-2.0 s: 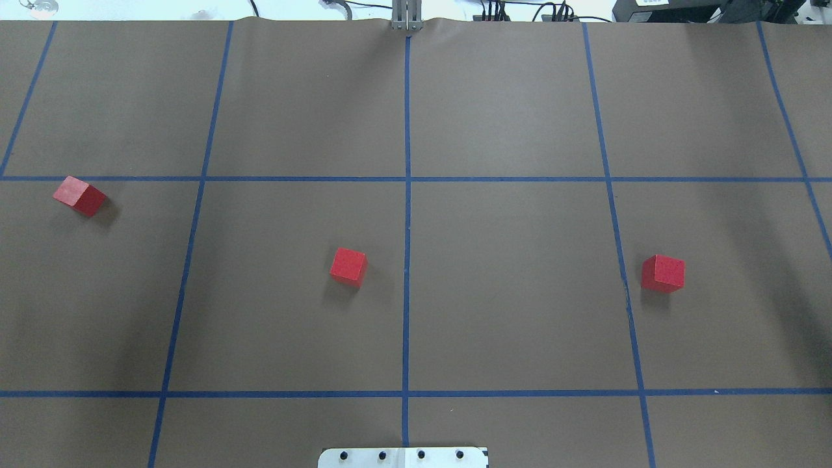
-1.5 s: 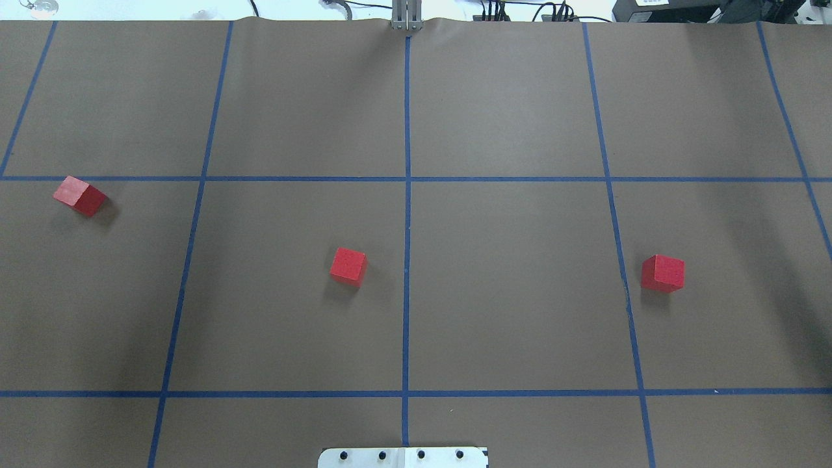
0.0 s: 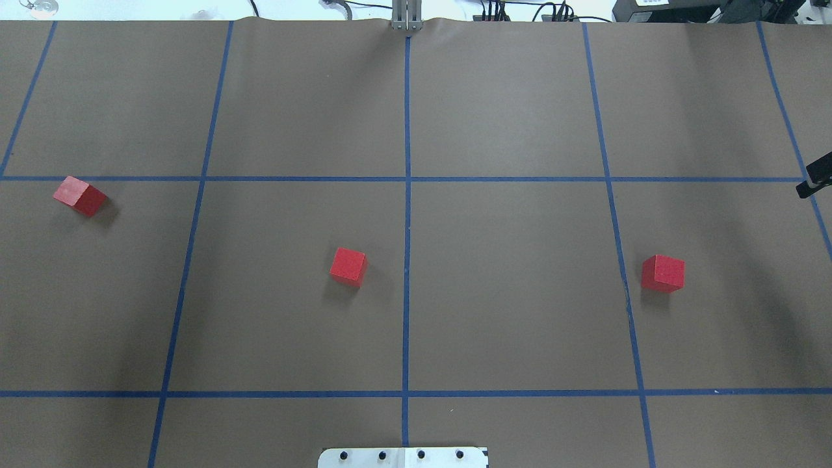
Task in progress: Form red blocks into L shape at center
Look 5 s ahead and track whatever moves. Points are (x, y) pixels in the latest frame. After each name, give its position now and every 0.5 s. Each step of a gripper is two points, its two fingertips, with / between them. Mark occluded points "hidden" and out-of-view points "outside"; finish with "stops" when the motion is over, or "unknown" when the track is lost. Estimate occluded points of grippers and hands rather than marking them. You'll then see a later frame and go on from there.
red cube: (663, 273) (663, 273) (663, 273) (663, 273) (663, 273) (662, 273) (646, 270) (546, 247) (450, 265) (396, 276) (387, 278)
robot's right gripper: (798, 195)/outside (704, 225)/(754, 237) (666, 252)/(713, 265) (654, 265)/(701, 275) (644, 264)/(690, 274) (648, 269)/(684, 277) (635, 266)/(662, 272) (534, 245)/(564, 250) (436, 262)/(465, 266) (383, 274)/(411, 279) (377, 277)/(406, 282)

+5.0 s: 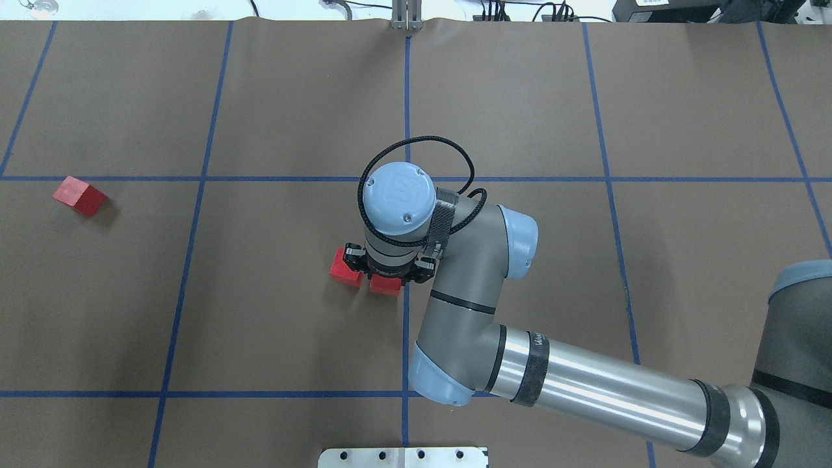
red cube: (386, 278) (396, 282) (402, 284) stops
robot's right gripper: (377, 277)/(405, 282) (386, 279)/(414, 285) (391, 281)/(419, 286) (394, 282)/(422, 287) (394, 283)/(422, 286) (394, 283)/(422, 286) (393, 284)/(422, 287) (393, 285)/(422, 288) (391, 287)/(423, 290) (381, 284)/(431, 289) (427, 243)/(480, 254)

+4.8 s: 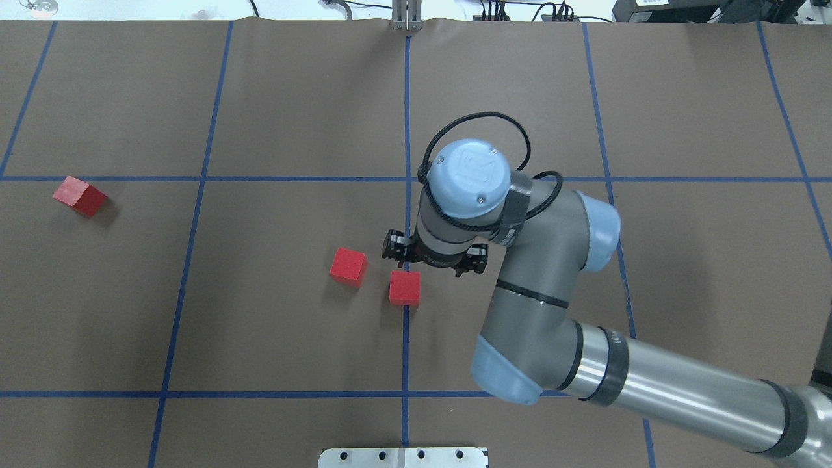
red cube: (348, 266) (348, 266) (348, 266) (348, 266) (348, 266) (348, 266) (348, 266) (348, 255) (353, 243) (381, 234) (398, 237)
robot's left gripper: outside (10, 180)/(58, 180) (208, 220)/(257, 223) (299, 244)/(347, 253) (323, 257)/(369, 268) (326, 262)/(372, 273) (333, 265)/(376, 276) (342, 264)/(368, 271) (337, 243)/(365, 248) (373, 232)/(401, 232) (391, 245)/(420, 245)
robot's right gripper: (403, 264)/(455, 272) (499, 200)/(551, 215) (606, 174)/(658, 184) (640, 180)/(693, 186) stops

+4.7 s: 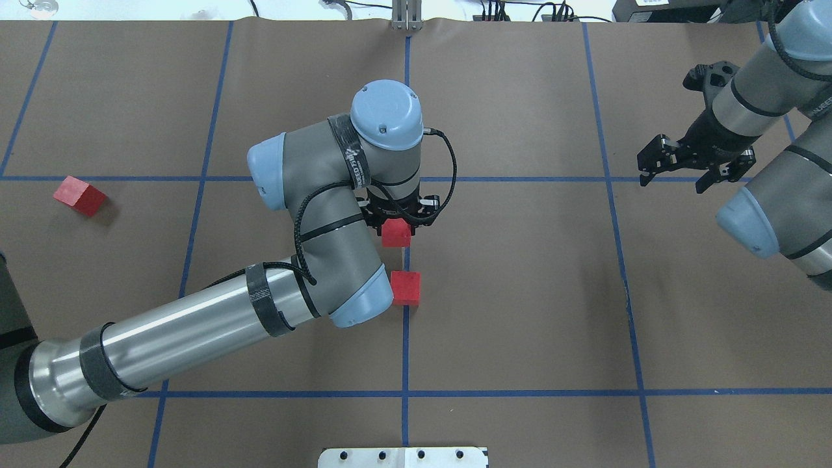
red cube: (395, 231) (401, 241) (406, 250) (406, 252) stops
robot's left gripper: (383, 233)/(412, 232) (394, 250)/(423, 250) (395, 250)/(423, 252) (396, 254)/(424, 255) stops

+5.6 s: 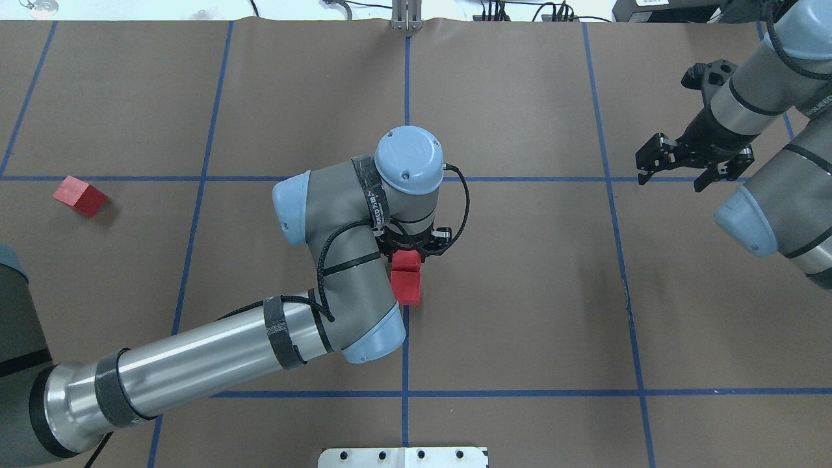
robot's left gripper: (394, 259)/(422, 259) (394, 259)/(422, 259) (395, 259)/(423, 259) (393, 260)/(421, 260) (391, 263)/(419, 264) (392, 266)/(420, 266) (394, 270)/(422, 270) (394, 271)/(422, 271) (394, 271)/(422, 271) (386, 271)/(434, 272) (381, 266)/(432, 267)

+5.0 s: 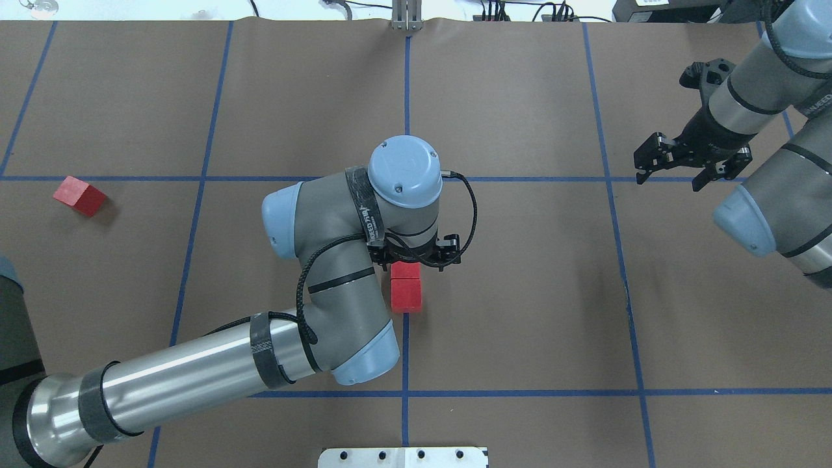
red cube: (79, 196) (79, 196) (79, 196) (79, 196) (79, 196) (79, 196) (79, 196) (93, 193) (159, 198) (266, 246) (325, 269)
robot's left gripper: (383, 266)/(434, 267) (282, 260)/(334, 263) (123, 216)/(170, 232) (40, 156)/(81, 179) (45, 155)/(82, 176) (57, 170)/(94, 189) (63, 181)/(98, 198) (81, 186)/(103, 195) (144, 193)/(173, 187) (272, 266)/(293, 243) (328, 279)/(336, 252)
robot's right gripper: (640, 181)/(692, 187) (639, 180)/(691, 186) (638, 179)/(690, 186) (637, 178)/(689, 185) (635, 181)/(687, 187) (632, 182)/(684, 188) (632, 182)/(684, 188) (629, 180)/(681, 186) (625, 184)/(677, 190) stops

